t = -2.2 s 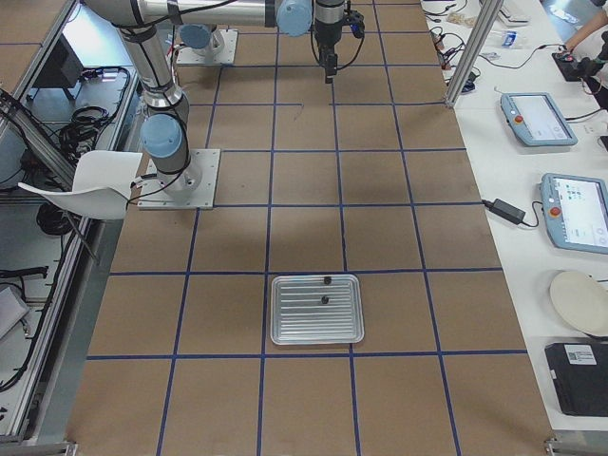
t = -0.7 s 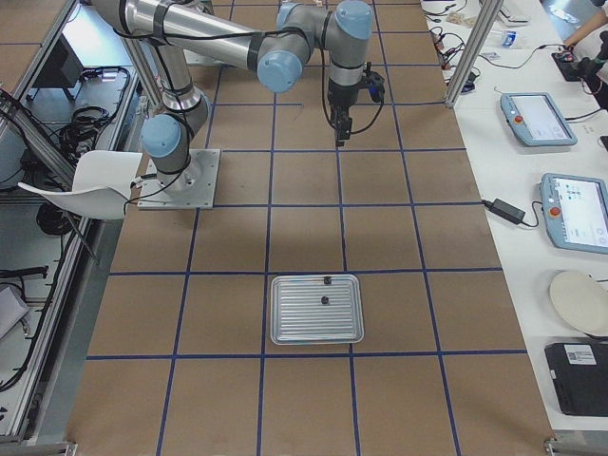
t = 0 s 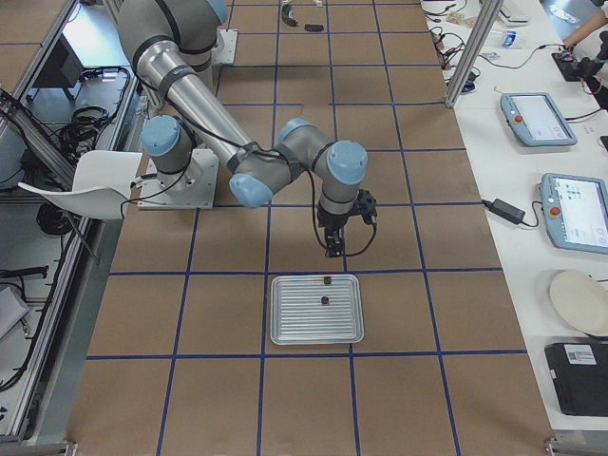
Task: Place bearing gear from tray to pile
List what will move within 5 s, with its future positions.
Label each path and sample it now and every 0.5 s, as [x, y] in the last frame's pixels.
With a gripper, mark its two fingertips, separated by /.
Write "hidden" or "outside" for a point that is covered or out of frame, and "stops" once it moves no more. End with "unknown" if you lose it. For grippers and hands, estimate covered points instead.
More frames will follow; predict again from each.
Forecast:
small black bearing gear: [325, 300] [325, 300] [325, 300] hidden hidden hidden hidden hidden [346, 263] [347, 118] [332, 99]
robot's right gripper: [323, 238]/[330, 266] [317, 279]/[325, 306] [318, 284]/[327, 309] [319, 289]/[328, 310] [320, 293]/[327, 311] [321, 297]/[326, 308] [323, 300]/[326, 308] [325, 288]/[328, 295] [350, 207]/[352, 214] [348, 112]/[349, 117] [323, 84]/[324, 88]

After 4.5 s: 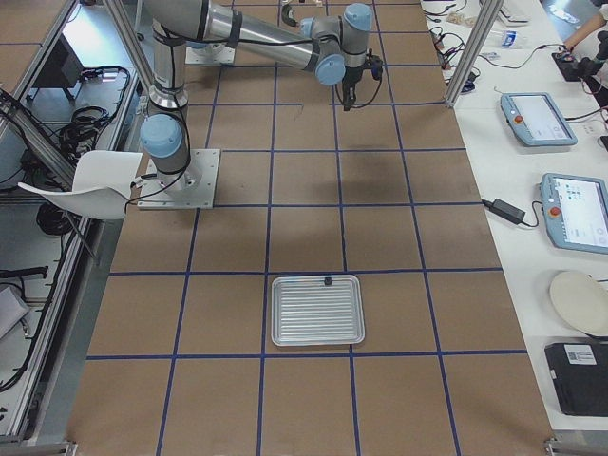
small black bearing gear: [347, 108] [330, 98] [315, 89] [315, 89] [315, 89] [315, 89] [315, 89] [315, 89] [315, 89] [315, 89] [318, 72]
robot's left gripper: outside/[303, 2] outside/[303, 3] outside/[305, 5] [309, 2]/[310, 14] [313, 33]/[312, 46] [317, 58]/[314, 72] [319, 73]/[316, 86] [317, 80]/[314, 91] [317, 84]/[314, 93] [316, 86]/[315, 92] [321, 80]/[320, 84]
robot's right gripper: [347, 108]/[348, 112] [321, 83]/[322, 87] [317, 82]/[320, 90] [341, 90]/[345, 107] [344, 135]/[353, 157] [330, 196]/[347, 219] [315, 261]/[338, 281] [314, 281]/[342, 292] [320, 281]/[348, 288] stops

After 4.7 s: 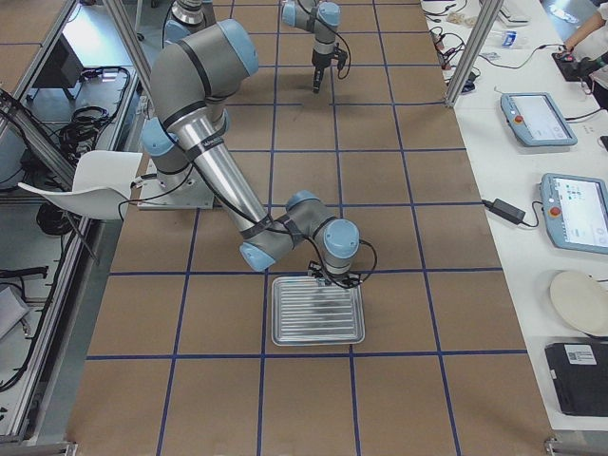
small black bearing gear: [315, 89] [319, 63] [322, 36] [325, 9] [320, 11] [314, 13] [310, 14] hidden hidden hidden hidden
small black bearing gear: [328, 280] [328, 280] [328, 280] [328, 280] [338, 251] [348, 221] [355, 198] [344, 140] [322, 87] [309, 86] [308, 86]
robot's left gripper: [317, 87]/[316, 90] [325, 71]/[324, 75] [335, 32]/[334, 35] [327, 8]/[326, 10] [315, 2]/[314, 4] [313, 9]/[312, 12] [310, 13]/[310, 15] [311, 13]/[310, 17] [320, 4]/[317, 13] outside/[325, 8] [334, 4]/[333, 16]
robot's right gripper: [320, 281]/[346, 288] [322, 281]/[343, 287] [324, 282]/[341, 286] [326, 282]/[335, 285] [327, 280]/[334, 283] [343, 237]/[350, 241] [354, 174]/[358, 179] [344, 114]/[346, 119] [324, 84]/[324, 88] [308, 80]/[308, 86] [329, 73]/[329, 88]

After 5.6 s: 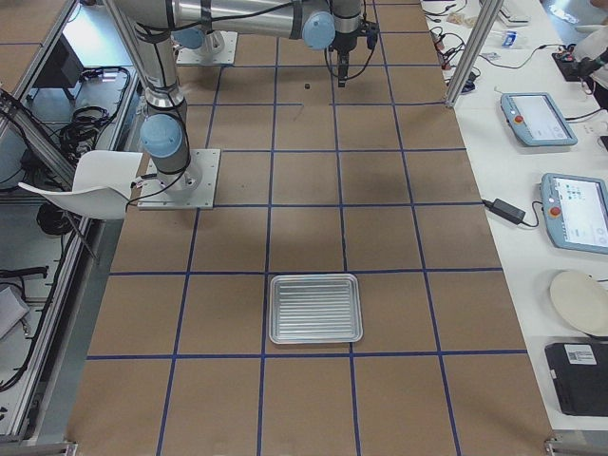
robot's left gripper: [328, 39]/[329, 53] [318, 59]/[318, 73] [312, 69]/[313, 83] [310, 73]/[311, 86] [308, 77]/[308, 88] [307, 81]/[307, 88] [312, 77]/[312, 80] [326, 40]/[326, 43] [328, 6]/[327, 9] outside [310, 4]/[309, 6]
robot's right gripper: [341, 65]/[341, 83] [336, 57]/[338, 76] [321, 59]/[323, 77] [329, 59]/[331, 78] [324, 57]/[325, 76] stops

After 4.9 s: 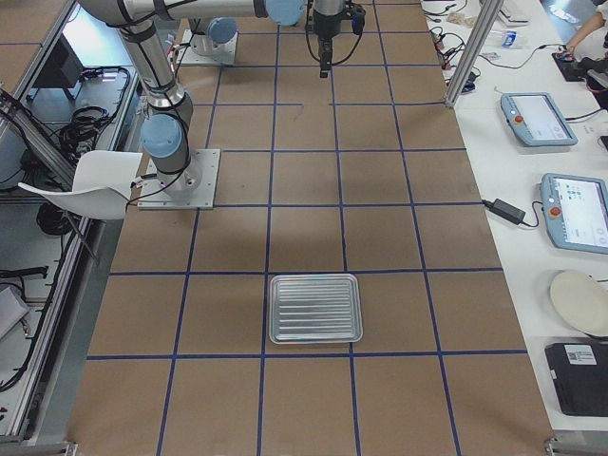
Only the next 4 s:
robot's left gripper: [310, 3]/[309, 6] [310, 7]/[309, 9] [309, 8]/[309, 11] [308, 10]/[308, 14] outside/[311, 8] outside outside outside outside

